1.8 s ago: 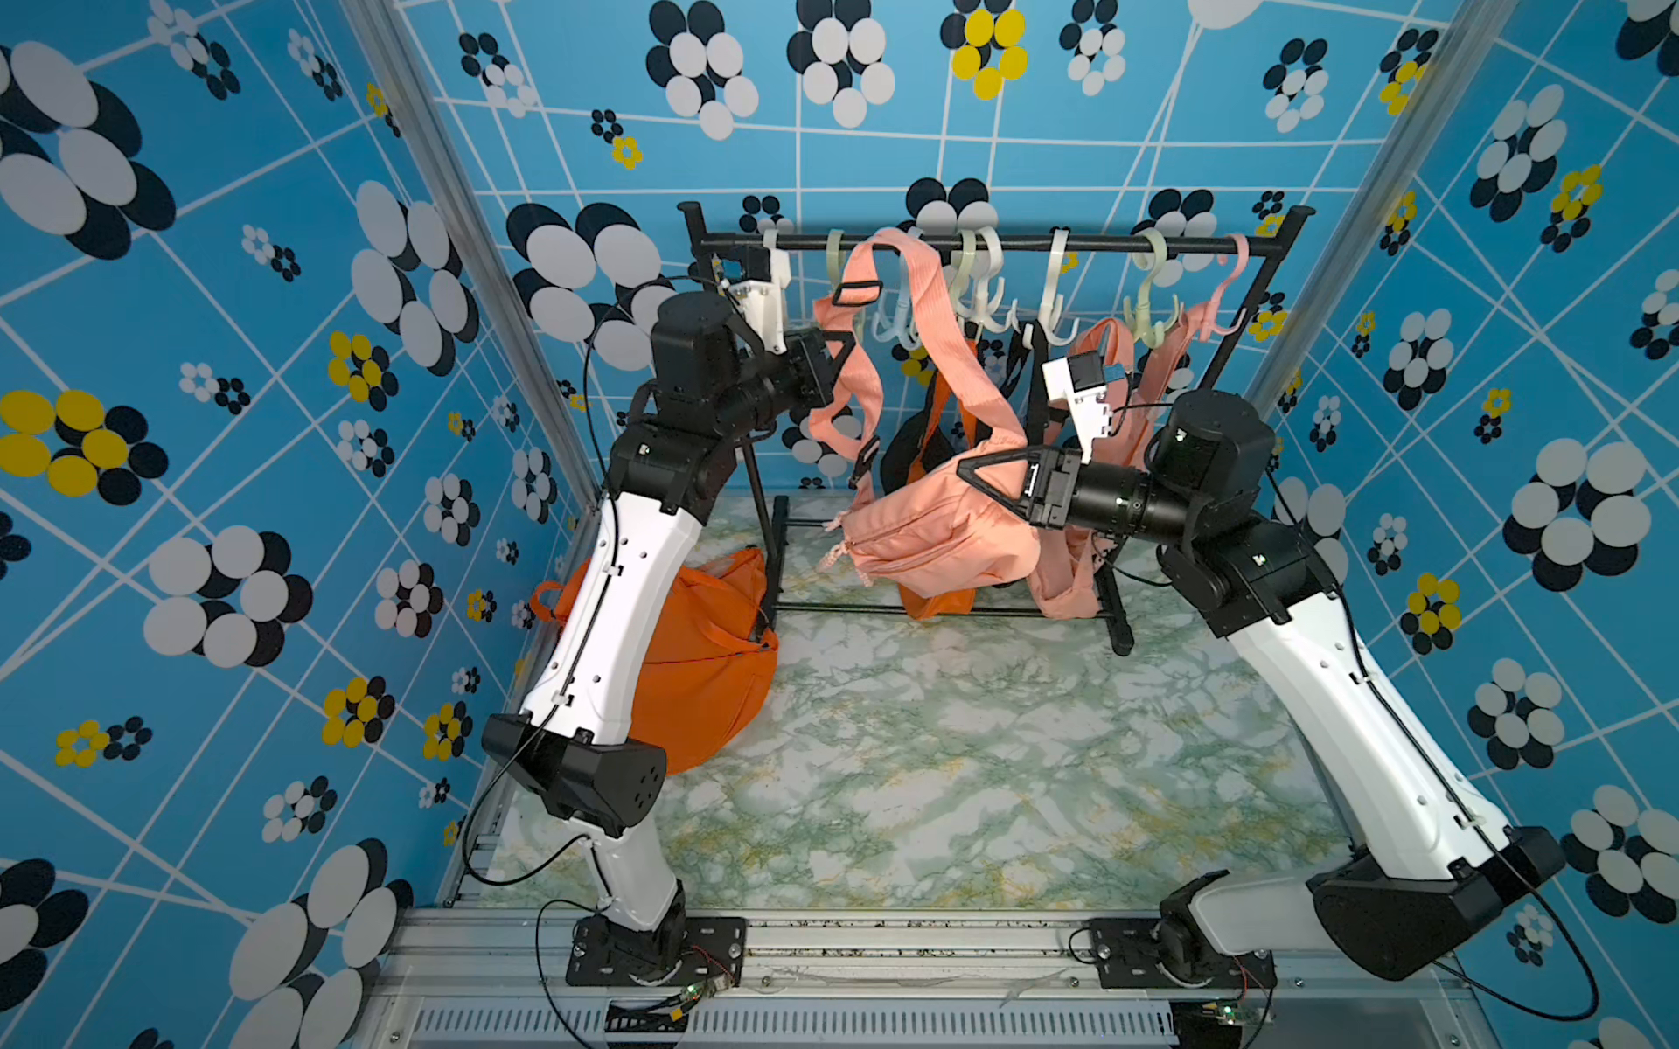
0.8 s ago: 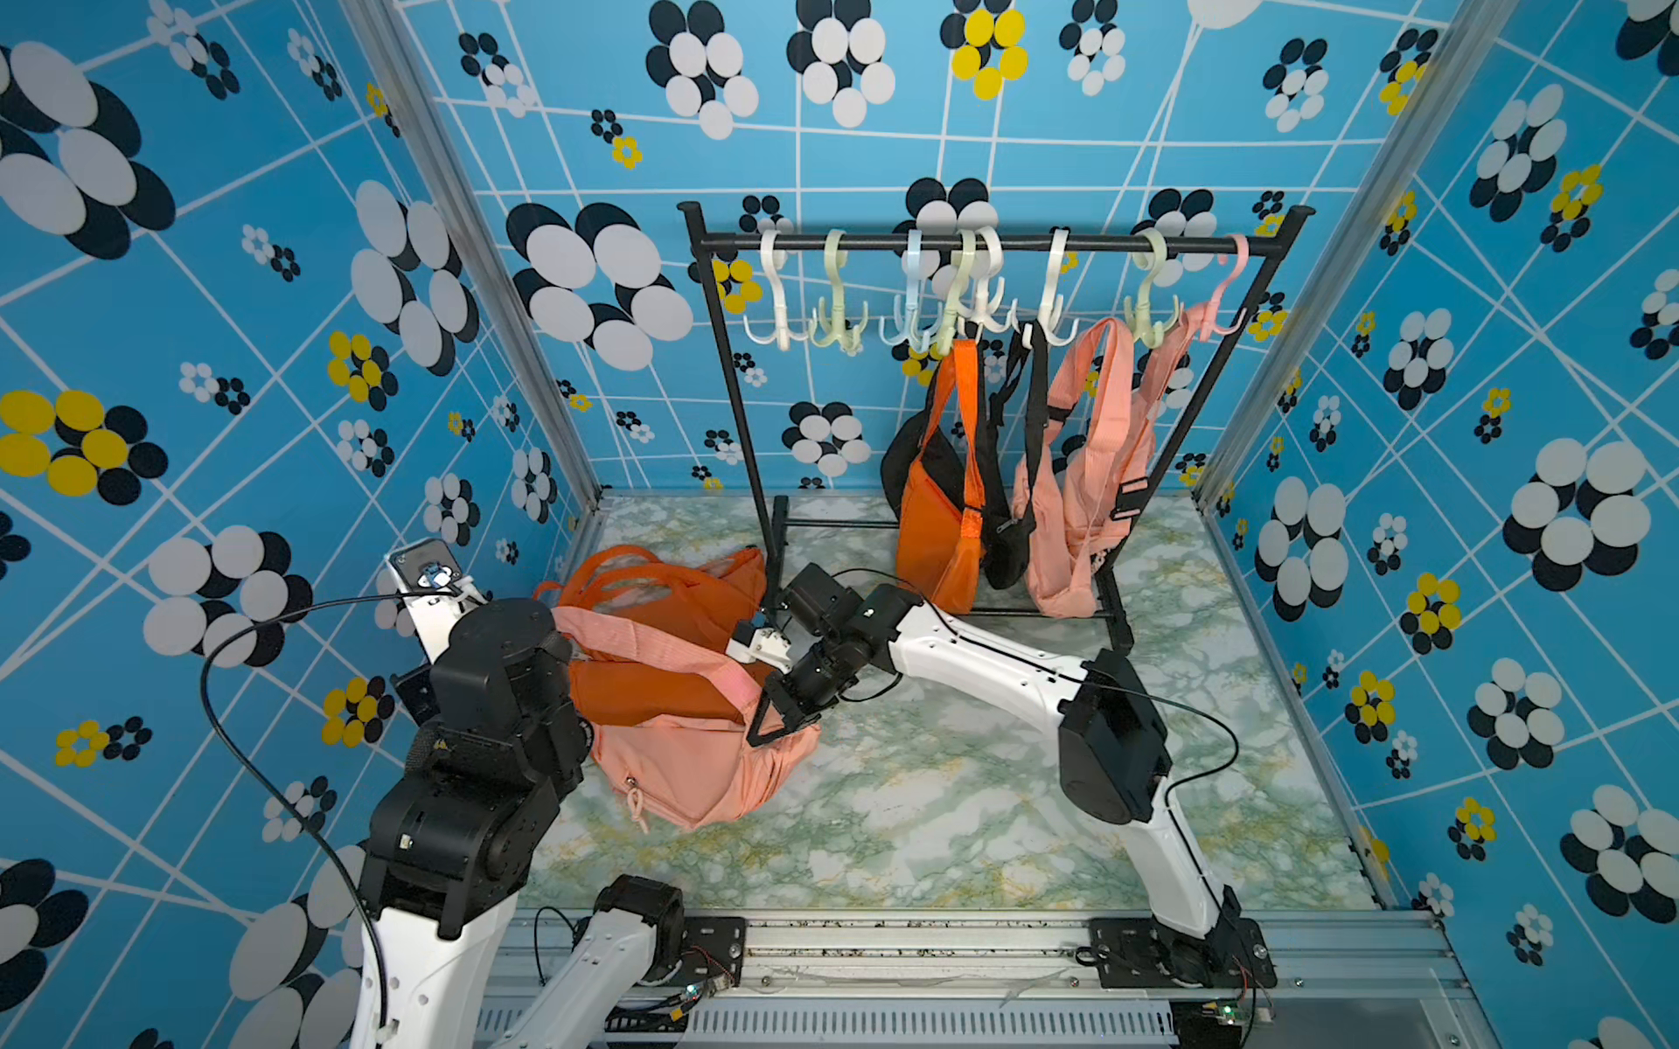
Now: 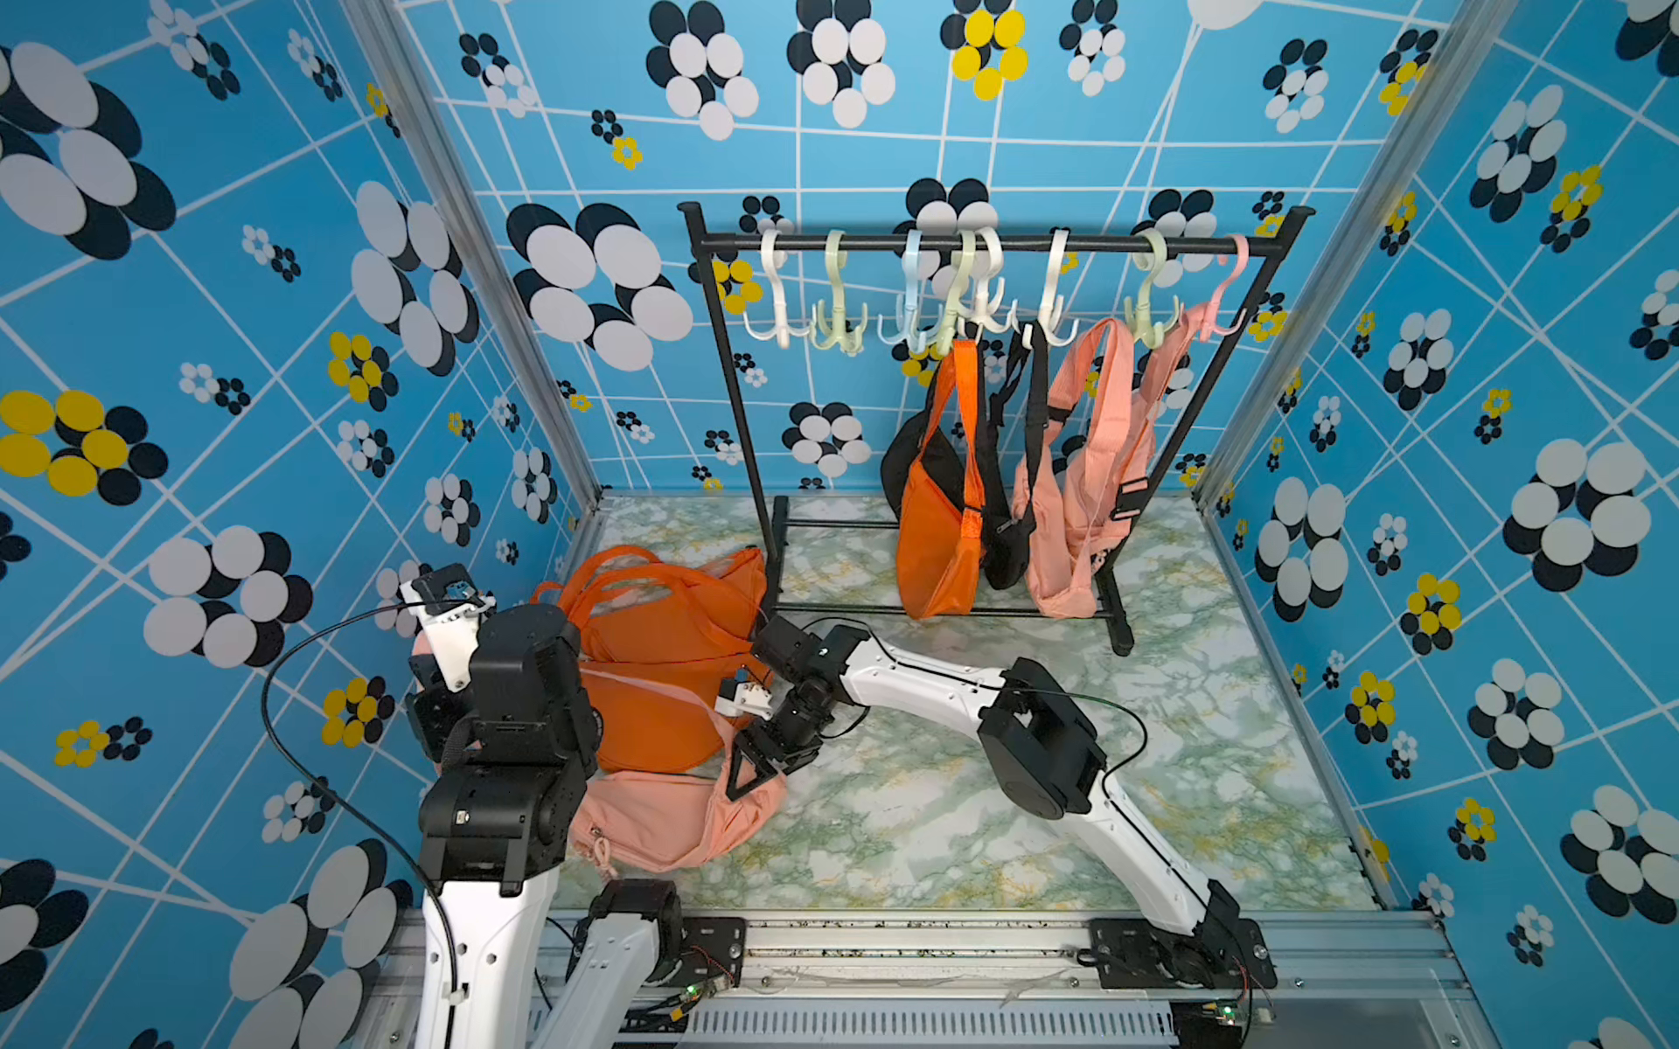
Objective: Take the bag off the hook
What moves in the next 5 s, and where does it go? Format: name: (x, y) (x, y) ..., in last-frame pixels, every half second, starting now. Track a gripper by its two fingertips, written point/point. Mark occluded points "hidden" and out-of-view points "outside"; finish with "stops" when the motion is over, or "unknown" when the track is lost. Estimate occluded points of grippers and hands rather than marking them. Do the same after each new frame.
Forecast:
orange crescent bag: (939, 522) (939, 522) (939, 522) (939, 522) (939, 522) (937, 523) (934, 528) (965, 582) (915, 580) (866, 578) (830, 561)
pale green hook: (958, 296) (958, 296) (958, 296) (958, 296) (958, 296) (958, 296) (958, 296) (955, 296) (924, 296) (892, 296) (858, 296)
pale blue hook: (913, 294) (913, 294) (913, 294) (913, 294) (913, 294) (913, 294) (913, 294) (911, 294) (889, 294) (866, 294) (840, 294)
robot's left gripper: (419, 658)/(428, 654) (436, 666)/(527, 621) (516, 683)/(592, 644) (608, 691)/(674, 656) (812, 570)/(877, 574) (857, 561)/(917, 566) (814, 569)/(874, 565) (879, 505)/(934, 497) (863, 497)/(906, 487) (867, 472)/(899, 463) (872, 438)/(872, 438)
robot's right gripper: (730, 796)/(761, 784) (756, 747)/(793, 733) (832, 697)/(869, 679) (852, 687)/(893, 668) (969, 593)/(1024, 586) (953, 578)/(997, 579) (956, 549)/(957, 549) (973, 579)/(975, 579) (846, 618)/(847, 618) (812, 621)/(813, 621) (813, 639)/(831, 628)

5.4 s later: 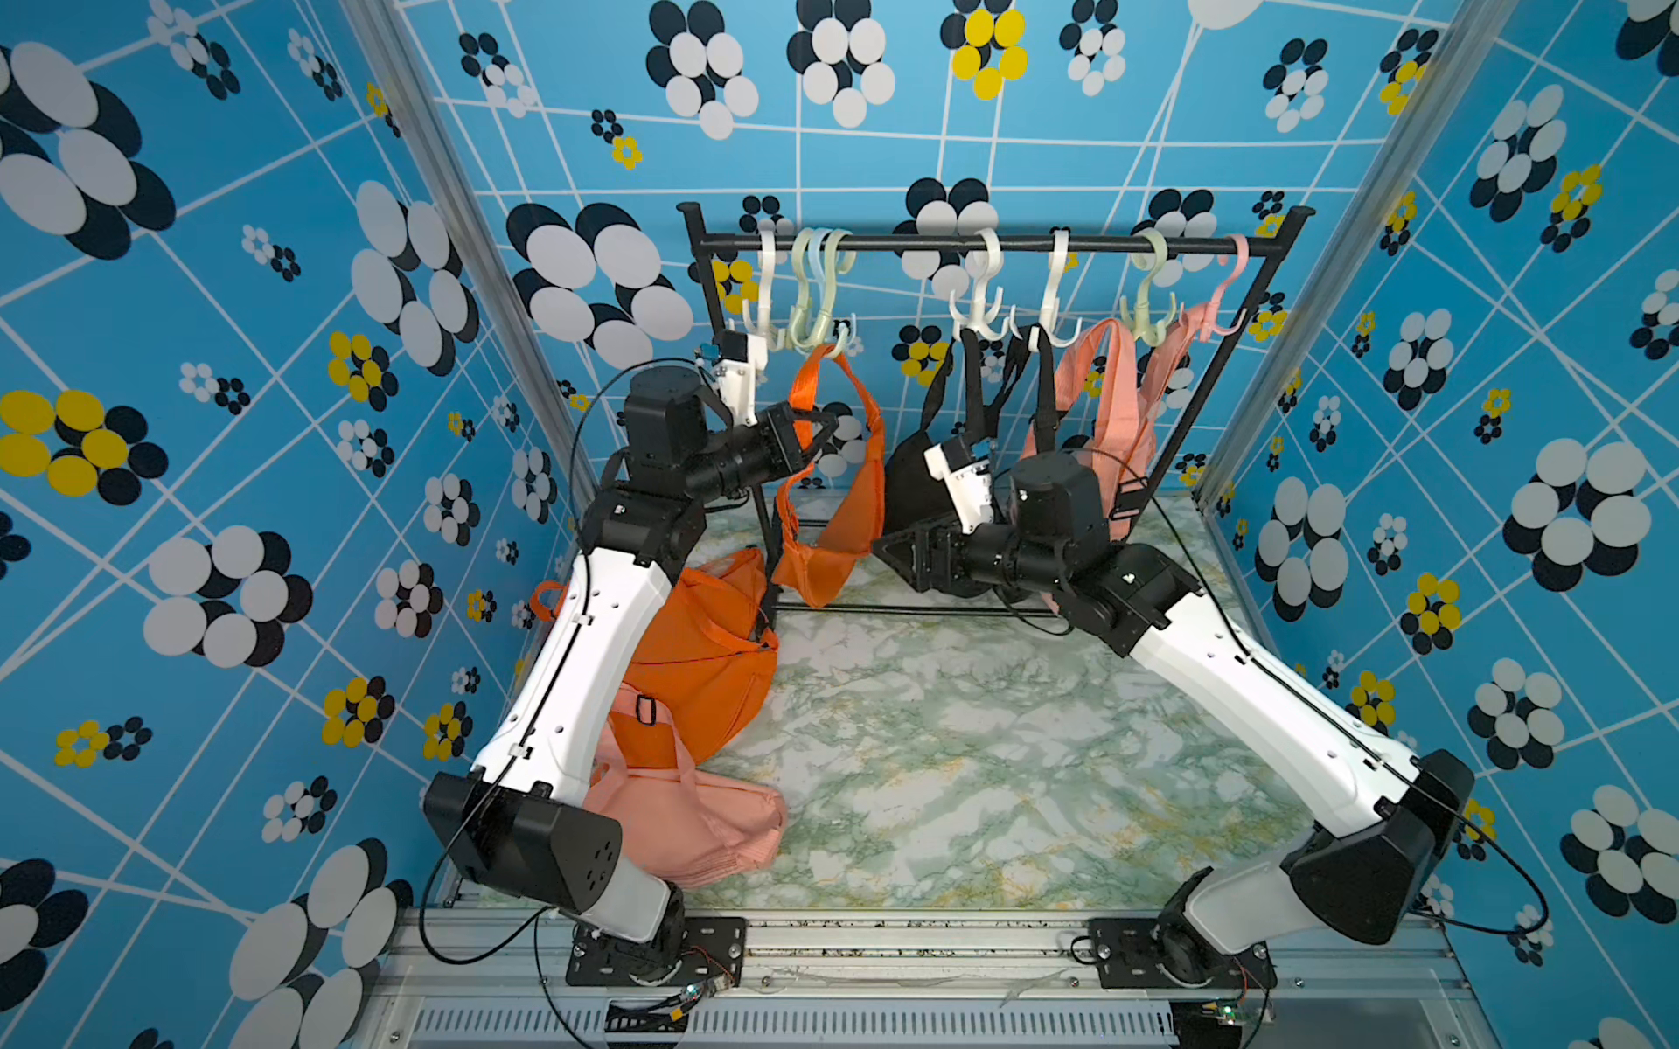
orange crescent bag: (832, 517) (817, 523) (803, 530) (827, 543) (800, 544) (813, 552) (808, 559) (895, 451) (855, 545) (895, 671) (875, 668)
robot's left gripper: (836, 421)/(836, 421) (817, 425)/(817, 425) (830, 427)/(830, 427) (831, 422)/(831, 422) (838, 359)/(838, 359) (833, 365)/(833, 365) (826, 372)/(826, 372) (836, 342)/(836, 342) (839, 365)/(839, 365) (814, 496)/(814, 496) (808, 560)/(808, 560)
robot's right gripper: (871, 548)/(908, 532) (814, 422)/(856, 409) (799, 415)/(828, 411) (827, 405)/(828, 405) (904, 305)/(906, 305) (829, 376)/(884, 365) (829, 398)/(831, 397) (916, 277)/(917, 277) (938, 385)/(940, 385) (930, 522)/(932, 522) (918, 587)/(920, 586)

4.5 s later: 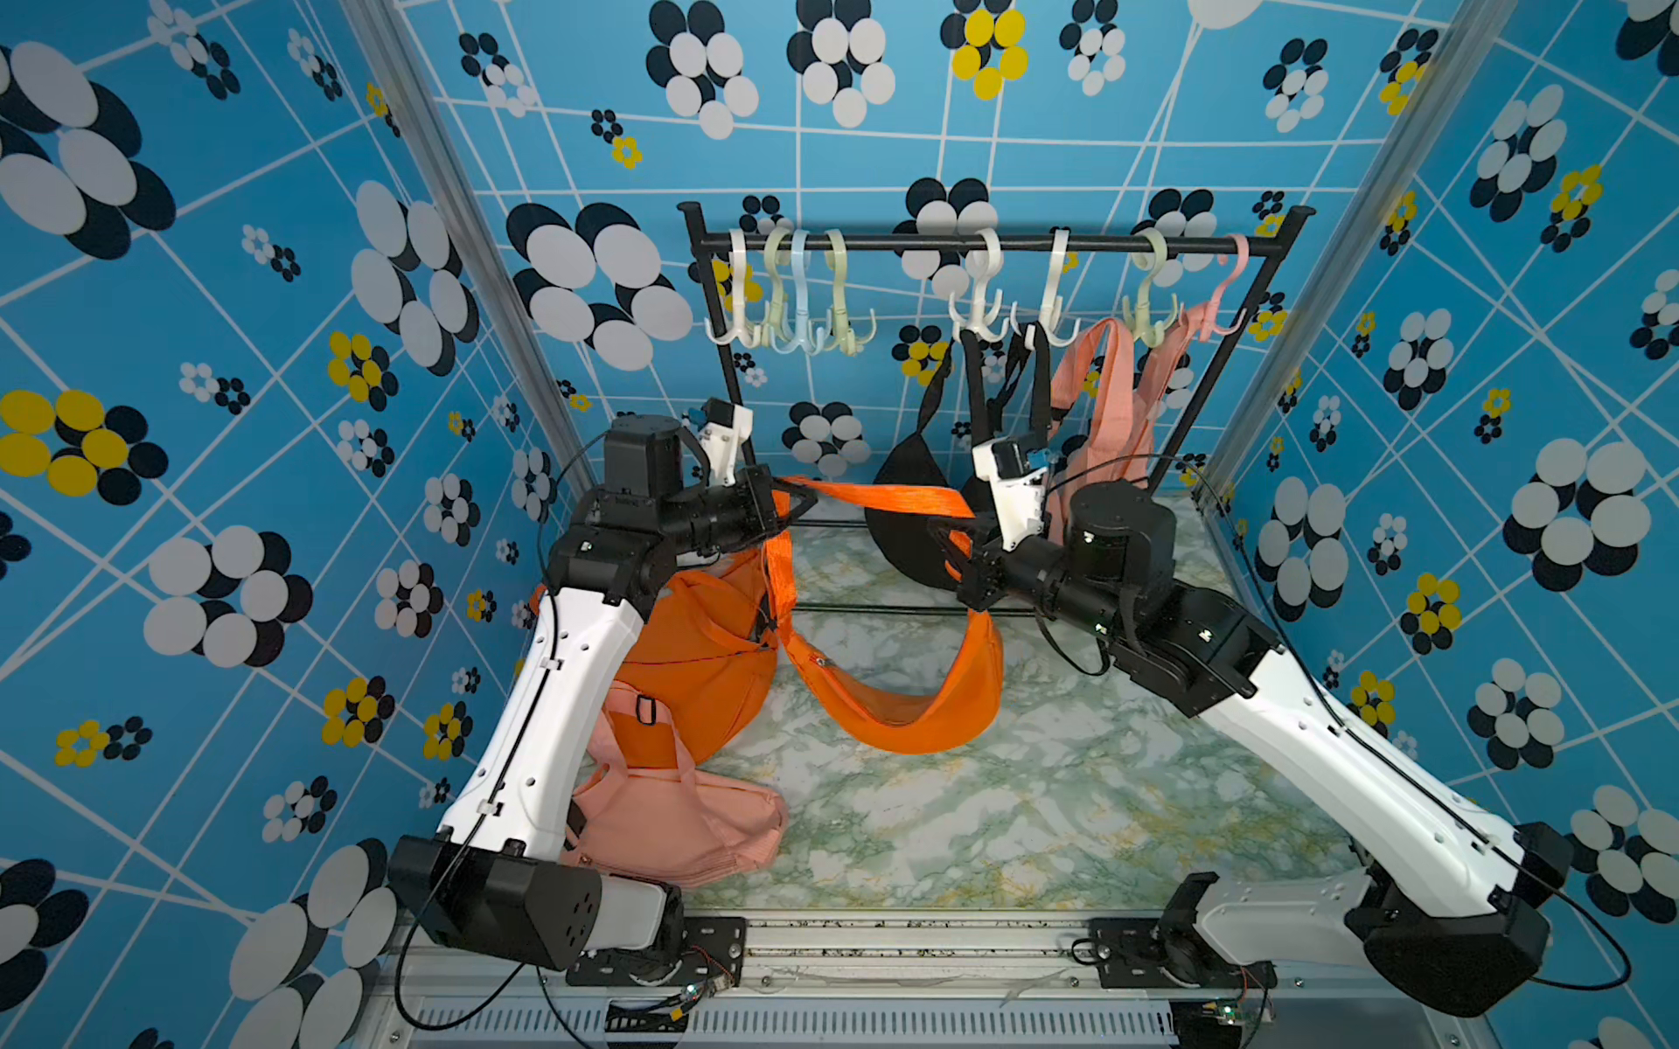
orange crescent bag: (895, 671) (875, 668) (863, 658) (861, 639) (867, 651) (879, 659) (879, 661) (879, 658) (798, 640) (803, 644) (809, 647)
robot's left gripper: (814, 496)/(814, 496) (808, 560)/(808, 560) (819, 558)/(819, 558) (798, 525)/(798, 525) (759, 552)/(806, 531) (730, 573)/(786, 558) (783, 641)/(836, 630) (819, 635)/(819, 634) (739, 615)/(749, 609) (738, 615)/(789, 592) (729, 589)/(787, 569)
robot's right gripper: (930, 522)/(932, 522) (918, 587)/(920, 586) (920, 609)/(921, 609) (904, 546)/(905, 545) (924, 582)/(926, 582) (898, 592)/(935, 587) (929, 636)/(981, 630) (942, 642)/(996, 637) (939, 635)/(994, 631) (936, 544)/(989, 540) (927, 499)/(929, 499)

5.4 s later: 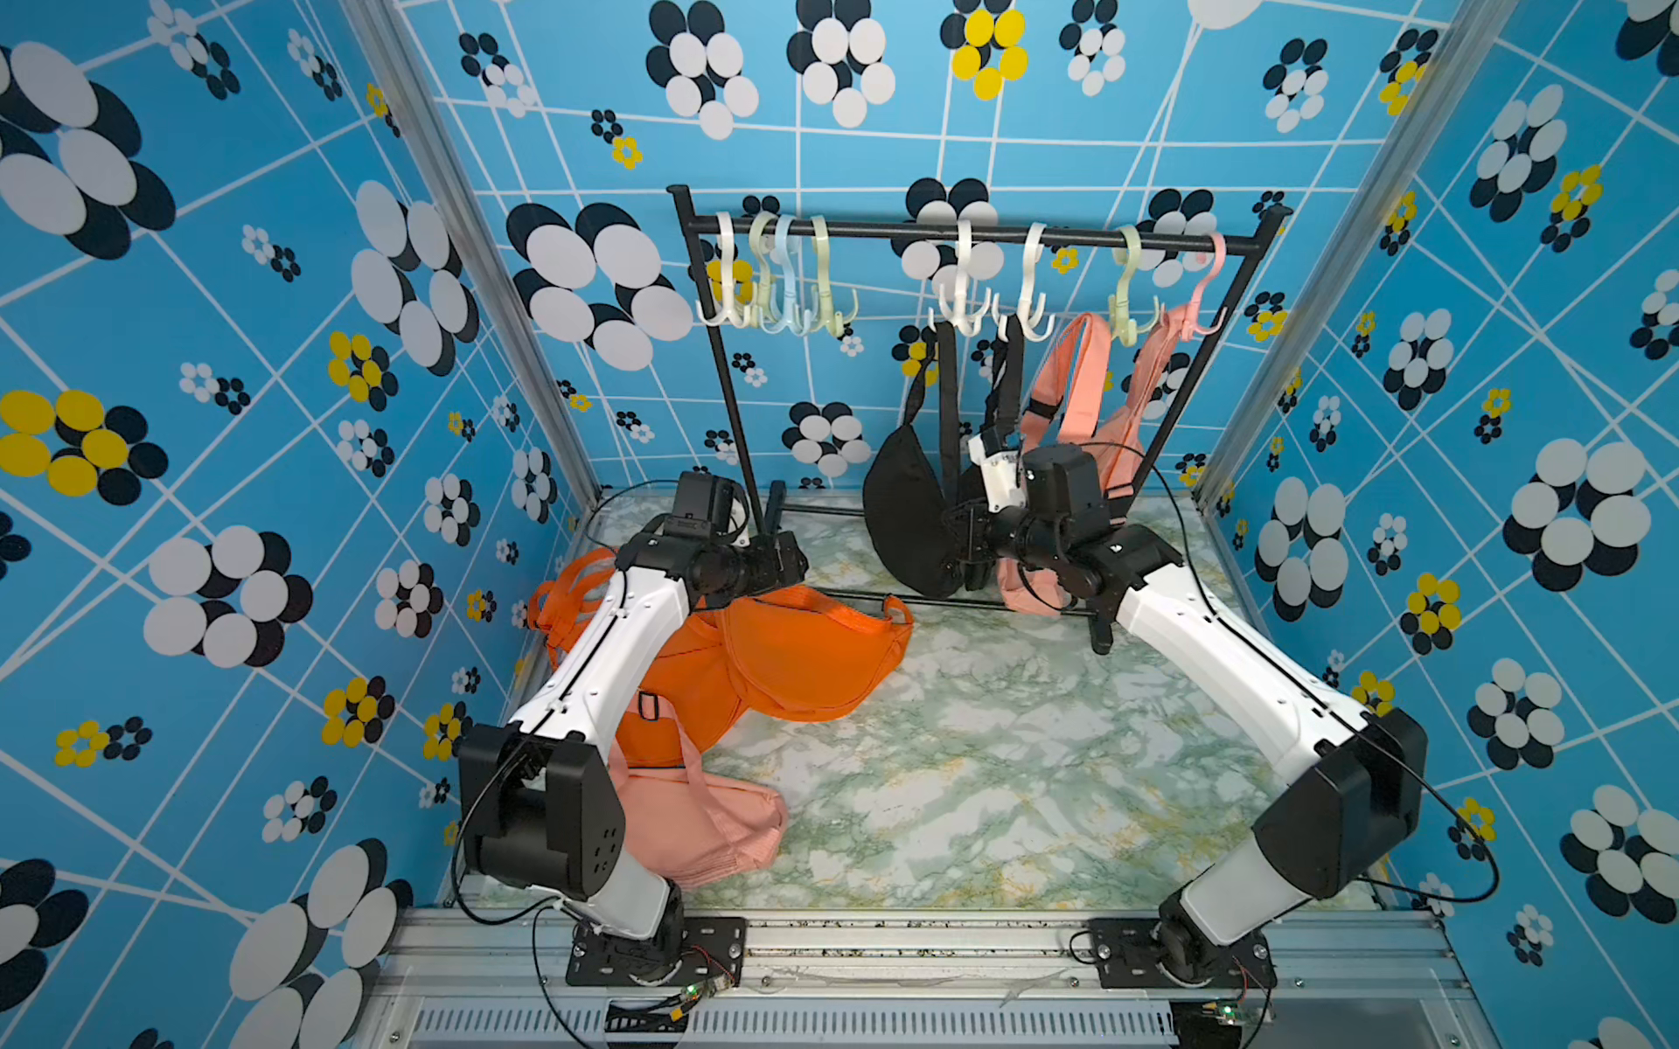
black crescent bag: (913, 501) (916, 509) (923, 488) (917, 498) (911, 509) (905, 519) (898, 510) (916, 521) (936, 541) (929, 576) (931, 590)
robot's left gripper: (749, 584)/(806, 566) (877, 529)/(931, 525) (902, 517)/(951, 514) (941, 512)/(970, 506) (910, 506)/(910, 506) (892, 505)/(892, 505) (916, 499)/(916, 499) (889, 466)/(920, 456) (848, 457)/(899, 440) (909, 410)/(956, 395) (919, 359)/(919, 359)
robot's right gripper: (943, 516)/(944, 516) (983, 551)/(984, 551) (1033, 556)/(1039, 556) (1029, 560)/(1049, 560) (990, 565)/(1045, 569) (879, 568)/(936, 553) (870, 578)/(925, 567) (906, 576)/(908, 575) (972, 561)/(974, 561) (981, 581)/(981, 581) (993, 599)/(994, 600)

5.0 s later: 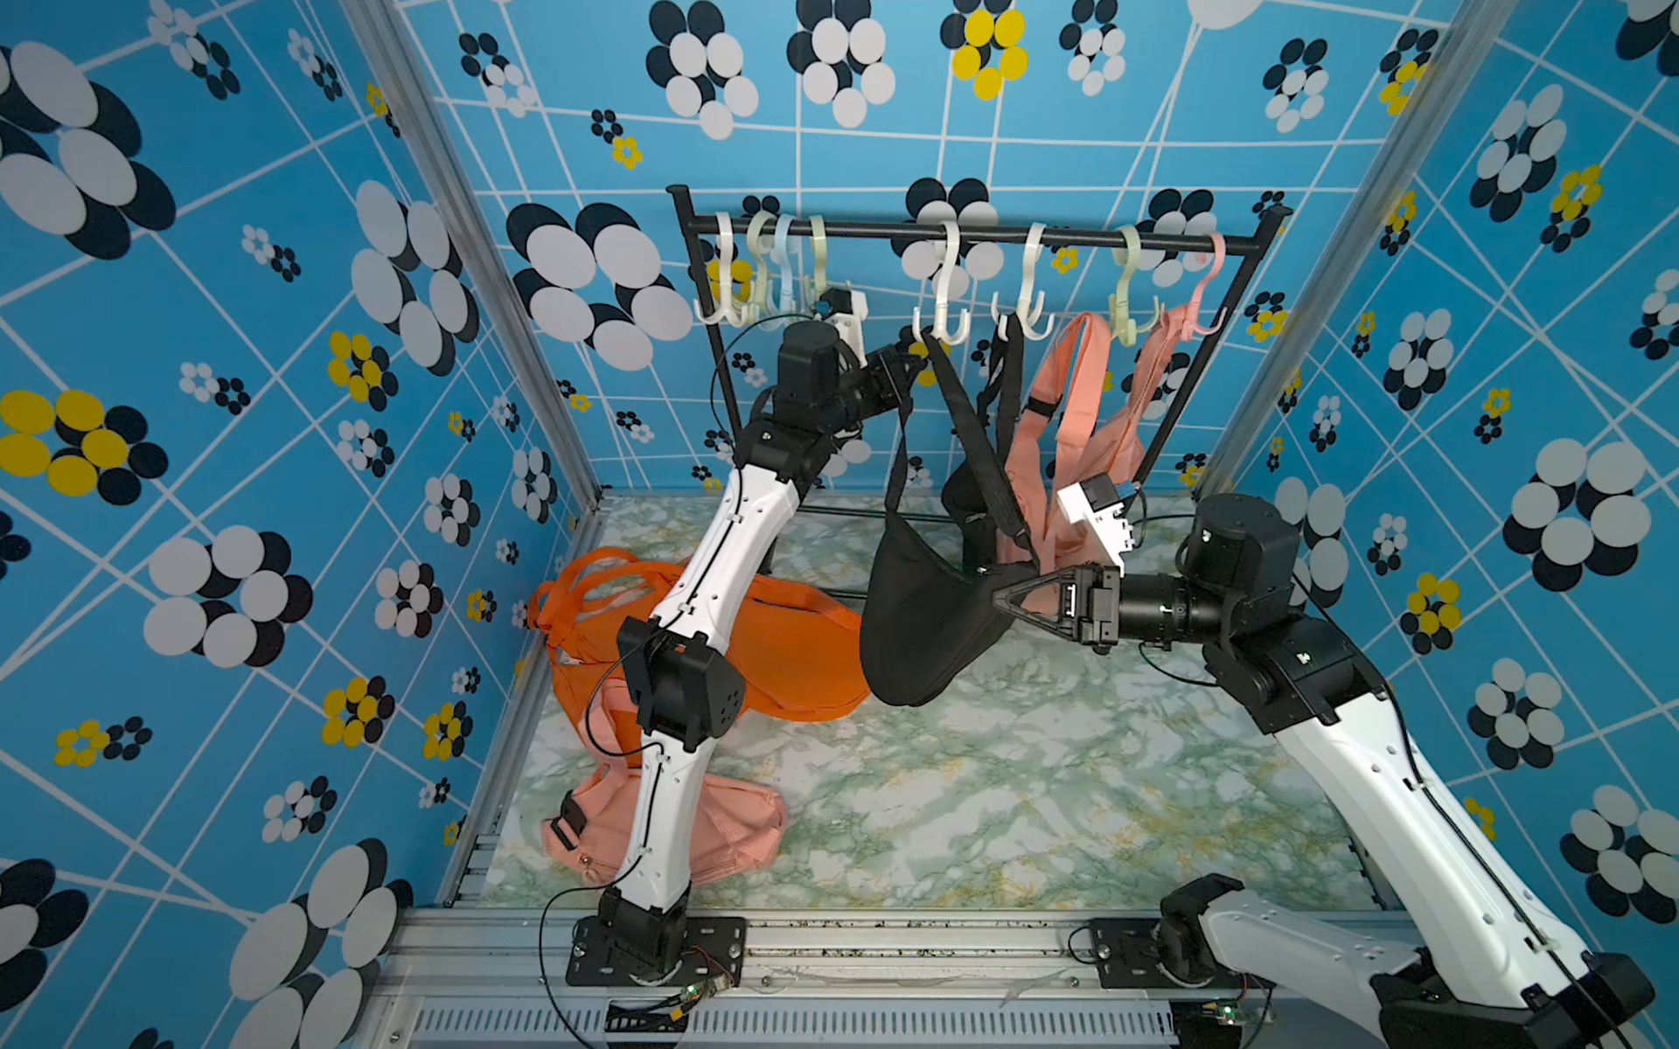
black crescent bag: (931, 590) (913, 487) (980, 342) (952, 341) (892, 461) (890, 484) (927, 443) (916, 517) (915, 561) (933, 572) (905, 526)
white hook: (944, 286) (931, 278) (943, 267) (934, 278) (919, 282) (915, 283) (918, 283) (913, 286) (914, 286) (915, 286) (859, 271)
robot's left gripper: (918, 359)/(919, 359) (859, 260)/(859, 260) (864, 277)/(870, 276) (871, 332)/(875, 331) (822, 298)/(827, 297) (877, 273)/(883, 271) (899, 283)/(905, 282) (811, 301)/(816, 301) (788, 404)/(842, 395) (901, 430)/(931, 425) (850, 327)/(850, 327)
robot's right gripper: (993, 599)/(994, 600) (958, 490)/(959, 490) (1047, 302)/(1047, 303) (997, 274)/(995, 277) (951, 462)/(950, 463) (962, 410)/(964, 410) (975, 394)/(976, 394) (944, 555)/(946, 554) (926, 592)/(927, 592) (962, 617)/(963, 615) (963, 584)/(964, 582)

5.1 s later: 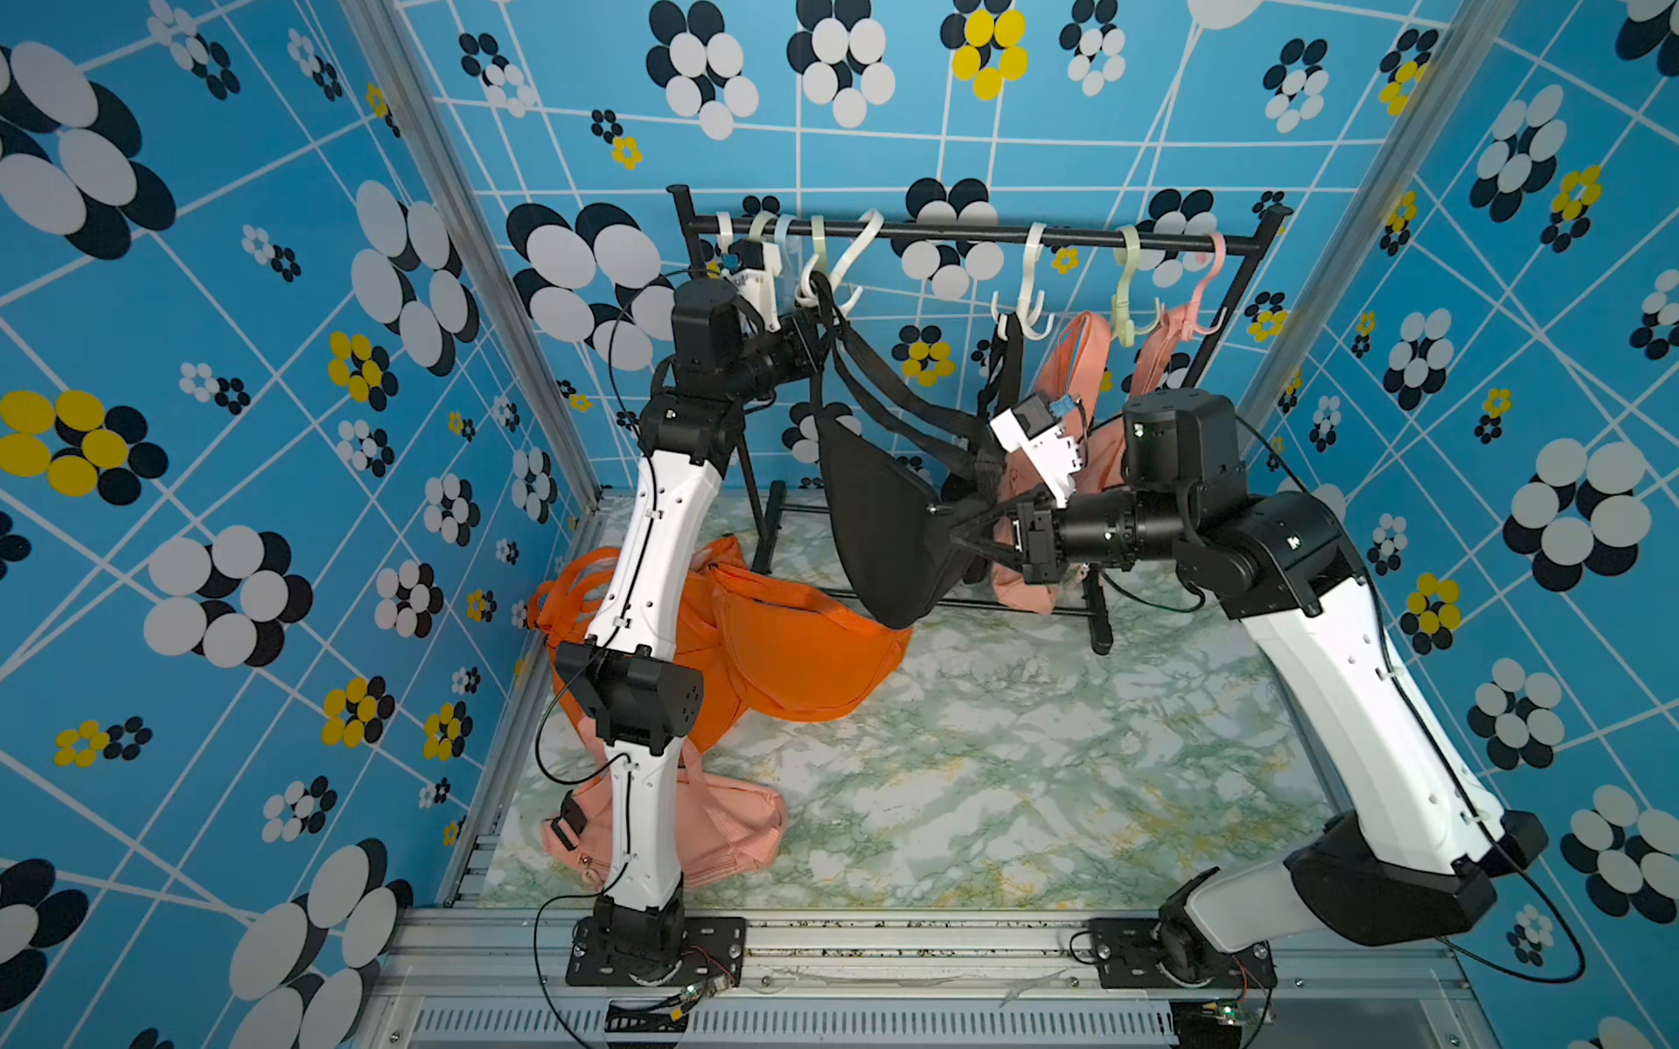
black crescent bag: (897, 514) (984, 405) (1041, 386) (976, 417) (942, 456) (819, 464) (908, 551) (816, 496) (868, 514) (877, 478) (950, 451)
white hook: (845, 267) (886, 272) (934, 276) (900, 272) (860, 270) (895, 278) (887, 275) (874, 278) (874, 278) (881, 278) (979, 278)
robot's left gripper: (841, 320)/(841, 320) (861, 342)/(861, 341) (911, 395)/(915, 398) (787, 312)/(791, 312) (822, 313)/(824, 313) (885, 381)/(887, 382) (858, 399)/(860, 399) (844, 370)/(846, 370) (842, 388)/(844, 388) (794, 382)/(826, 377) (819, 311)/(868, 317)
robot's right gripper: (952, 537)/(953, 535) (1090, 360)/(1093, 360) (1087, 377)/(1089, 378) (1041, 341)/(1042, 342) (1012, 327)/(1041, 351) (972, 389)/(1046, 373) (890, 396)/(917, 382) (925, 327)/(927, 326) (869, 365)/(930, 347) (865, 408)/(866, 407) (913, 320)/(914, 320)

